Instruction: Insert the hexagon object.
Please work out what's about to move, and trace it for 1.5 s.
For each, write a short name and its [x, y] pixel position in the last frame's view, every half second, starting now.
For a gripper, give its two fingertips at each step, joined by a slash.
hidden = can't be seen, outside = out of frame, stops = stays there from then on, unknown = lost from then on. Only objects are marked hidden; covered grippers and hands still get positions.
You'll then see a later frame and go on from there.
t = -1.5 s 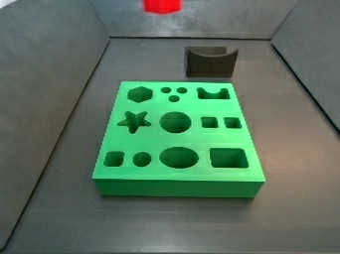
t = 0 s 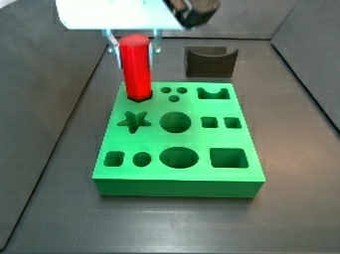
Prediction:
red hexagonal peg: [137, 67] [140, 68] [140, 69] [132, 77]
robot gripper: [121, 68]/[151, 67] [125, 70]/[154, 71] [125, 71]/[155, 72] [117, 79]/[147, 80]

